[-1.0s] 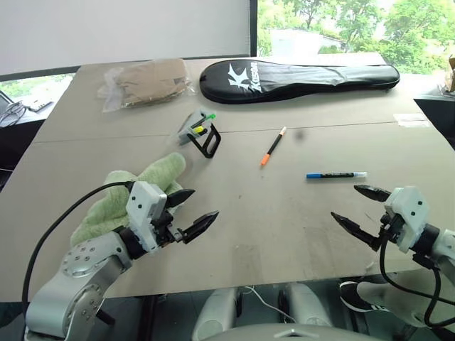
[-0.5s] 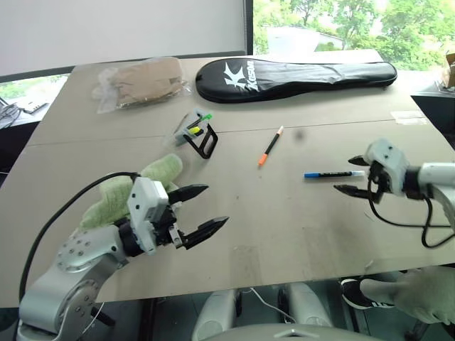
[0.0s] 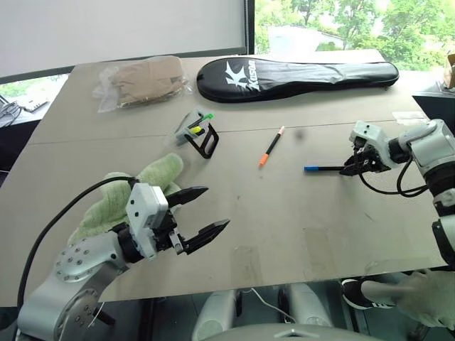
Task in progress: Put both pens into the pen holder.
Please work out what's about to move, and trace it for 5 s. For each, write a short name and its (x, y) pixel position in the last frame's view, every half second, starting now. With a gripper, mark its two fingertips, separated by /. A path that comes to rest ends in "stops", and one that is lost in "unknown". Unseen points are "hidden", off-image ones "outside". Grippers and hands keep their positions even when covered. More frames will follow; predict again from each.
black pen with blue cap: (334, 168) (299, 160) (254, 178) (223, 109) (215, 100) (211, 108) (203, 106) (199, 123) hidden (193, 124) hidden
black pen with orange cap: (271, 146) (271, 146) (271, 146) (274, 146) (274, 146) (274, 146) (274, 146) (274, 146) (282, 145) (279, 145) (253, 107)
left gripper: (208, 188)/(230, 220) (235, 172)/(252, 178) (251, 157)/(256, 158) (222, 88)/(227, 92) (220, 89)/(229, 93) (217, 96)/(225, 101) (206, 90)/(218, 98) (192, 92)/(225, 111) (256, 99)/(283, 117) (274, 136)/(287, 149) (246, 105)/(256, 114)
right gripper: (343, 165)/(339, 173) (307, 168)/(305, 173) (263, 188)/(260, 193) (277, 146)/(264, 175) (304, 123)/(288, 164) (310, 123)/(293, 166) (312, 122)/(294, 165) (313, 121)/(294, 163) (327, 143)/(306, 178) (350, 155)/(323, 185) (332, 150)/(306, 180)

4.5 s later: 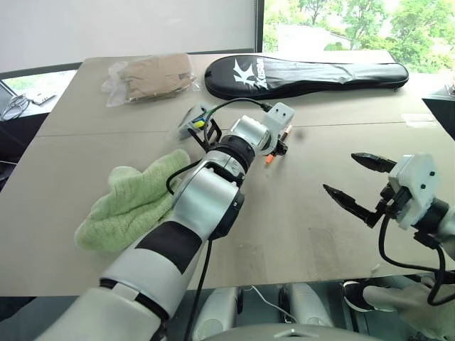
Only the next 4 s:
black pen with orange cap: (279, 145) (253, 107) (227, 68) (223, 91) (219, 94) (216, 103) hidden hidden hidden
left gripper: (274, 136)/(287, 149) (246, 105)/(256, 114) (217, 73)/(225, 79) (213, 93)/(218, 99) (210, 97)/(215, 102) (195, 74)/(220, 102) (202, 78)/(230, 108) (208, 85)/(231, 108) (203, 82)/(227, 110)
right gripper: (350, 155)/(323, 185) (332, 150)/(306, 180) (313, 145)/(290, 176) (306, 132)/(284, 167) (311, 132)/(288, 168) (312, 133)/(290, 168) (315, 133)/(293, 167) stops

